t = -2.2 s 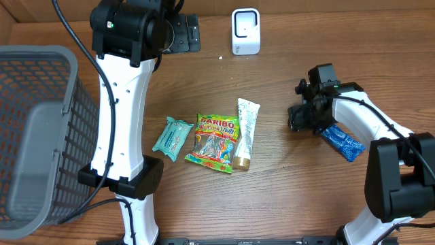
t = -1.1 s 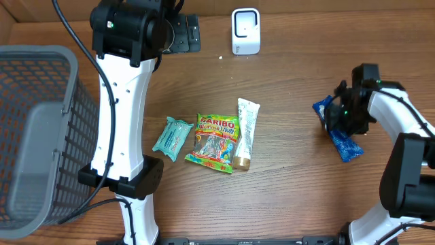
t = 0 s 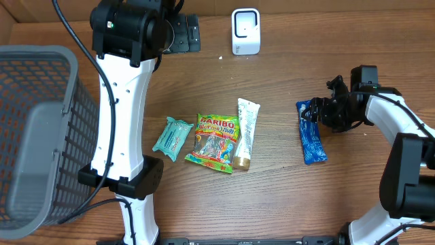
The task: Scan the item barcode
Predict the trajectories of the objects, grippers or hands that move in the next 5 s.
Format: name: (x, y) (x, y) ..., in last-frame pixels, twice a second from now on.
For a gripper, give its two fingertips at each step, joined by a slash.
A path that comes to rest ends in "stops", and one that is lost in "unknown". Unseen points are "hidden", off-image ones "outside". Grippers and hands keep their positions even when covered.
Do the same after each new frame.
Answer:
blue snack packet: (311, 132) (311, 132) (308, 133) (304, 136) (304, 138) (309, 120) (315, 96) (311, 74) (290, 53) (270, 32) (261, 24)
robot's right gripper: (303, 116)/(322, 122) (305, 120)/(323, 122) (301, 123)/(313, 125) (298, 129)/(310, 132) (305, 134)/(308, 134) (301, 126)/(301, 126) (308, 106)/(308, 106) (311, 46)/(311, 46) (286, 3)/(286, 3) (263, 13)/(263, 12) (262, 10)/(262, 10)

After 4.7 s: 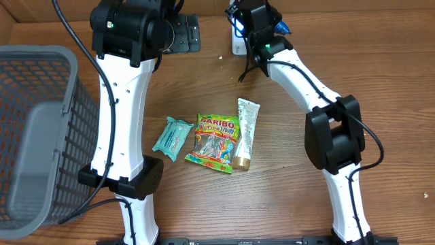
blue snack packet: (262, 24) (260, 24) (258, 24) (257, 27) (261, 48) (298, 82) (339, 113) (359, 130) stops
robot's right gripper: (264, 11)/(264, 11) (258, 11)/(258, 11) (257, 18)/(257, 18) (258, 20)/(258, 20) (260, 33)/(260, 33) (301, 73)/(302, 73) (340, 115)/(340, 115) (364, 119)/(381, 140) (334, 85)/(351, 98) (266, 108)/(266, 108) (246, 128)/(246, 128)

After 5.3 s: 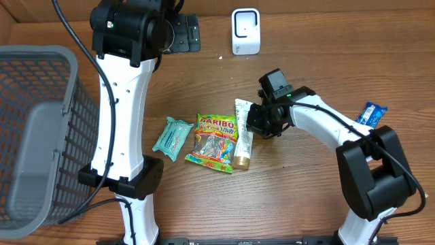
white tube with gold cap: (244, 133) (239, 134) (239, 134) (245, 128) (254, 115) (259, 106) (261, 106) (257, 106) (255, 100) (259, 90) (263, 83)
robot's right gripper: (249, 130)/(249, 130) (234, 113)/(254, 115) (218, 146)/(230, 144) (248, 156)/(262, 155) (283, 104)/(297, 104) (250, 101)/(275, 110) (246, 112)/(262, 120) (250, 114)/(260, 116) (250, 116)/(251, 116) (246, 114)/(247, 114) (260, 97)/(261, 97)

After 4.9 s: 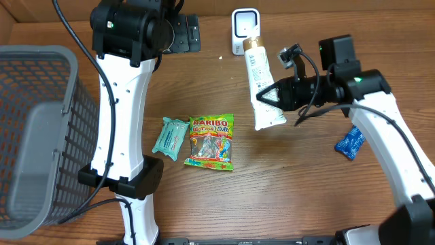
white tube with gold cap: (262, 83) (264, 82) (271, 55) (272, 16) (256, 19) (252, 29) (260, 20) (272, 16) (288, 17) (352, 87) (361, 115)
robot's right gripper: (259, 97)/(260, 97) (261, 97)/(262, 96) (275, 70)/(277, 70) (265, 22)/(267, 21) (263, 19)/(264, 17) (263, 35)/(264, 33) (273, 23)/(274, 21) (275, 20)/(275, 19) (286, 17)/(288, 16) (350, 94)/(352, 95) (350, 121)/(352, 122)

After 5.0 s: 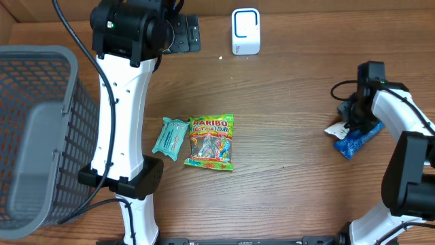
blue snack packet: (362, 134) (368, 140) (371, 144) (375, 149) stops
white tube with gold cap: (361, 117) (368, 121) (371, 122) (373, 124) (374, 130) stops
green Haribo candy bag: (211, 142) (211, 142) (211, 142) (211, 142) (211, 142) (211, 142) (209, 143) (206, 145) (208, 144) (227, 136) (244, 130)
robot's left gripper: (147, 40)/(190, 35) (84, 44)/(125, 31) (69, 47)/(110, 34) stops
robot's right gripper: (351, 122)/(353, 123) (361, 125)/(363, 127) (355, 116)/(371, 132) (287, 83)/(313, 91) (206, 139)/(231, 124) (192, 170)/(203, 149) (199, 167)/(206, 150) (209, 158)/(209, 158) (193, 141)/(193, 141) (223, 122)/(223, 122) (275, 104)/(287, 109)

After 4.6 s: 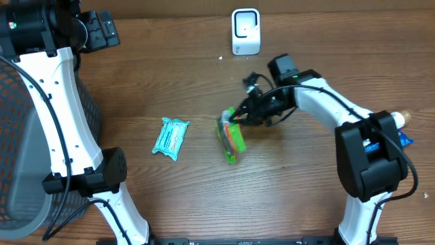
green Haribo candy bag: (230, 134) (247, 130) (255, 127) (260, 126) (260, 125) (261, 125) (262, 125) (260, 126) (257, 126) (254, 123) (256, 122)
robot's right gripper: (232, 122)/(232, 122) (280, 101)/(292, 106) (256, 110)/(256, 110) (255, 114)/(265, 117) (270, 103)/(271, 104) (266, 104)/(279, 107) (286, 102)/(297, 104) (277, 105)/(284, 107) (265, 83)/(279, 81) (259, 108)/(265, 110) (246, 93)/(260, 97)

